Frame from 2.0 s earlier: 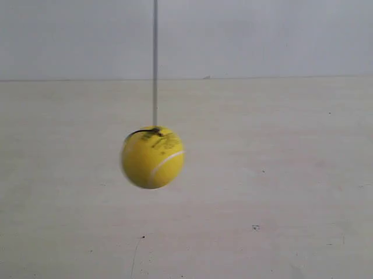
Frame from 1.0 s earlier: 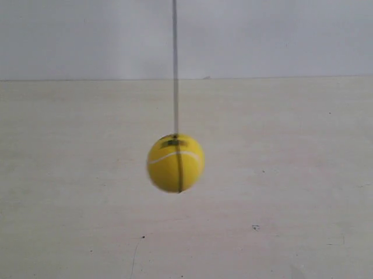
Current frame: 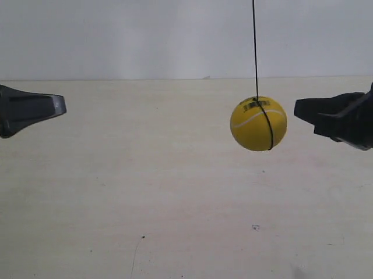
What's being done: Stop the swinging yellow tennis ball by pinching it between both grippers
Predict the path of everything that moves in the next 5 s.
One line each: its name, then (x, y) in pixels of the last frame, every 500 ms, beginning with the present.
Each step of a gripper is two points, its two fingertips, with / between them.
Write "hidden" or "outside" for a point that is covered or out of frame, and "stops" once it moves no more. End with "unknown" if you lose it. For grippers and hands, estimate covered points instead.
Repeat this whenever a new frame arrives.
yellow tennis ball: (259, 124) (165, 162) (138, 179) (172, 161) (206, 143) (208, 145) (200, 153) (194, 158) (190, 157) (186, 156) (182, 155)
robot's left gripper: (67, 106)/(68, 105) (111, 130)/(112, 131) (124, 138)/(125, 139) (126, 139)/(126, 140) (146, 162)/(146, 164) (147, 150)/(148, 152) (147, 149)/(148, 152) (148, 151)/(148, 153) (153, 159)/(153, 162) stops
robot's right gripper: (295, 107)/(295, 107) (258, 116)/(258, 116) (216, 148)/(216, 148) (209, 158)/(209, 158) (233, 152)/(233, 152) (211, 148)/(211, 148) (212, 139)/(212, 139) (223, 149)/(223, 149) (218, 160)/(218, 160) (211, 162)/(211, 162) (211, 162)/(211, 162)

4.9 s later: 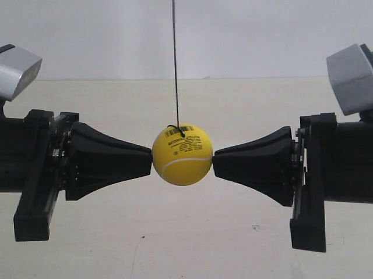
yellow tennis ball: (182, 155) (182, 154) (188, 169) (184, 179) (186, 167) (184, 175) (180, 173) (178, 173) (179, 176) stops
robot's left gripper: (153, 159)/(153, 162) (152, 159)/(153, 162) (122, 159)/(124, 160) (121, 159)/(123, 160) (123, 149)/(124, 151) (137, 166)/(138, 169) (137, 166)/(138, 169) (141, 171)/(142, 174) (145, 175)/(146, 178) stops
robot's right gripper: (211, 162)/(211, 162) (214, 159)/(214, 159) (256, 138)/(256, 138) (252, 140)/(252, 140) (230, 151)/(230, 151) (220, 159)/(220, 159) (210, 169)/(210, 169) (208, 172)/(208, 172) stops

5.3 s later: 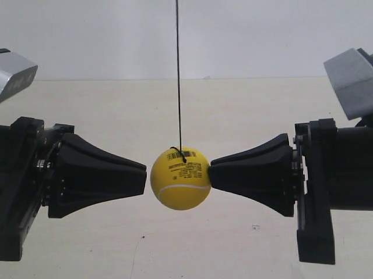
yellow tennis ball: (181, 178) (183, 185) (185, 188) (180, 187) (182, 193) (182, 194) stops
robot's left gripper: (146, 177)/(146, 180) (146, 177)/(146, 180) (120, 139)/(121, 141) (55, 88)/(57, 91) (1, 59)/(4, 62) outside stops
robot's right gripper: (208, 172)/(208, 172) (208, 172)/(208, 172) (217, 163)/(217, 163) (266, 102)/(266, 102) (367, 39)/(367, 39) outside stops

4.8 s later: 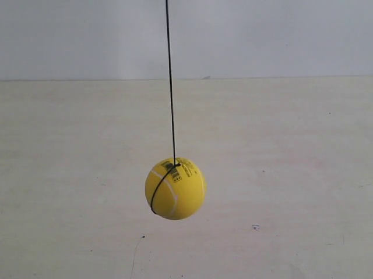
yellow tennis ball: (175, 188) (186, 207) (174, 192) (166, 184) (173, 201) (176, 201) (170, 203) (179, 199) (182, 204) (180, 207) (187, 205)

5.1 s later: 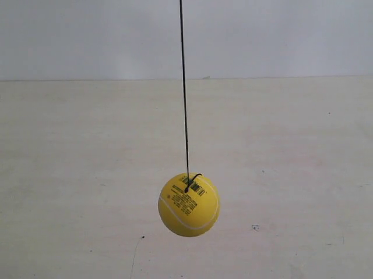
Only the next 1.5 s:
yellow tennis ball: (189, 205) (178, 217) (181, 206) (179, 204)

